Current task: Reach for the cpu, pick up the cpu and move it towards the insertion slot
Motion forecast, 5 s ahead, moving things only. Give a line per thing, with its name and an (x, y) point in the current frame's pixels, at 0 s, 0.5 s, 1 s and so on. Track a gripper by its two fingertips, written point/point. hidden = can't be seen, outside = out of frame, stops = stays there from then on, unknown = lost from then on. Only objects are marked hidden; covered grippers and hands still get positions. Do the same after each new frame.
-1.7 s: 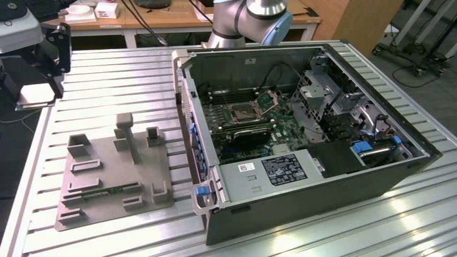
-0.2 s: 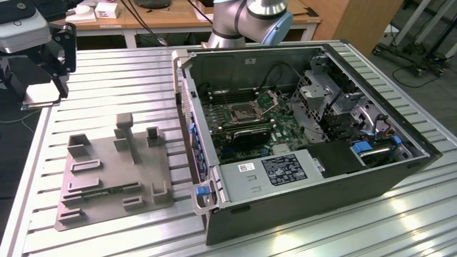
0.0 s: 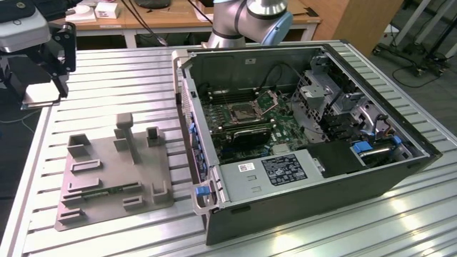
square silver CPU: (41, 95) (40, 93) (41, 92) (45, 91) (48, 91) (51, 91) (52, 91) (54, 91) (55, 90) stops
gripper: (96, 129)/(64, 133) (95, 127)/(63, 132) (97, 126)/(66, 131) (100, 126)/(69, 131) (103, 126)/(71, 131) (105, 126)/(73, 130) (105, 125)/(74, 130) (107, 125)/(76, 130) (108, 125)/(77, 130) stops

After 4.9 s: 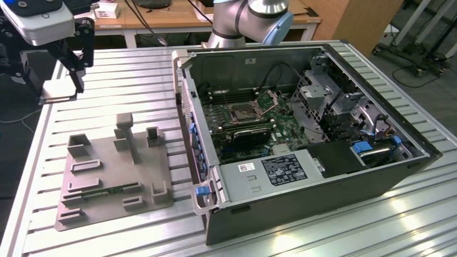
square silver CPU: (59, 90) (61, 90) (63, 89) (65, 89) (66, 89) (68, 89) (68, 89) (69, 88) (70, 87) (72, 87) (74, 87)
gripper: (111, 125)/(80, 130) (112, 125)/(81, 129) (114, 124)/(83, 129) (115, 124)/(85, 129) (117, 124)/(87, 129) (118, 124)/(88, 129) (119, 124)/(88, 128) (119, 123)/(88, 128) (120, 123)/(90, 127) (122, 123)/(91, 127) (124, 122)/(94, 127)

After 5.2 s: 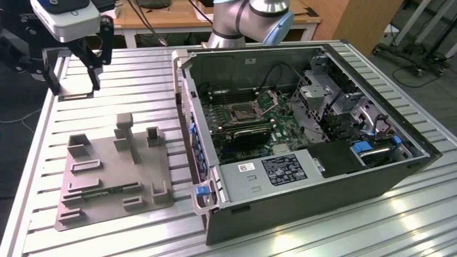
square silver CPU: (76, 87) (78, 87) (81, 86) (84, 86) (84, 86) (85, 86) (87, 86) (90, 86) (92, 86) (94, 85) (96, 85)
gripper: (125, 122)/(95, 127) (128, 122)/(98, 126) (130, 122)/(100, 126) (132, 121)/(102, 126) (132, 121)/(102, 126) (133, 121)/(103, 126) (135, 121)/(105, 126) (137, 121)/(108, 125) (139, 121)/(110, 125) (141, 120)/(112, 125) (143, 120)/(114, 125)

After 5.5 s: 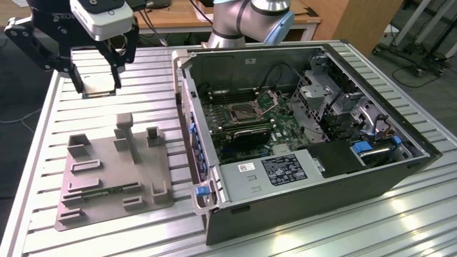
square silver CPU: (99, 85) (100, 85) (101, 85) (103, 85) (104, 84) (105, 84) (107, 84) (108, 84) (109, 84) stops
gripper: (144, 120)/(115, 124) (145, 120)/(117, 124) (147, 120)/(118, 124) (148, 120)/(119, 124) (149, 119)/(120, 124) (150, 119)/(121, 124) (151, 119)/(122, 124) (152, 119)/(123, 123) (153, 119)/(124, 123) stops

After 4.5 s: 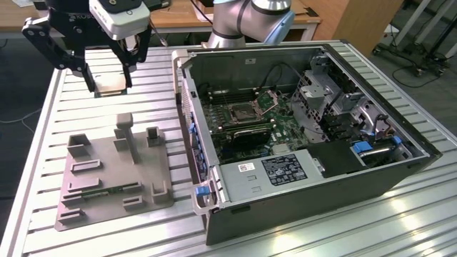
square silver CPU: (110, 84) (112, 84) (114, 84) (116, 84) (118, 84) (120, 84) (122, 84) (125, 83) (127, 83) (129, 83) (132, 83)
gripper: (154, 119)/(125, 123) (155, 119)/(127, 123) (156, 119)/(128, 123) (158, 118)/(130, 123) (160, 118)/(132, 122) (162, 118)/(135, 122) (164, 118)/(137, 122) (167, 117)/(139, 122) (168, 117)/(141, 121) (170, 117)/(143, 121) (172, 117)/(145, 121)

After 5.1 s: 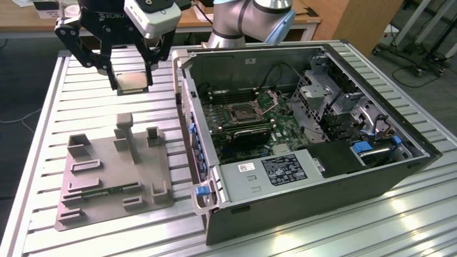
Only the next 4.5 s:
square silver CPU: (132, 83) (134, 82) (136, 82) (138, 82) (140, 82) (141, 82) (143, 82) (145, 81) stops
gripper: (172, 117)/(145, 121) (174, 116)/(147, 121) (176, 116)/(149, 120) (177, 116)/(150, 120) (179, 116)/(152, 120) (180, 116)/(153, 120) (182, 116)/(155, 120) (183, 115)/(157, 119) stops

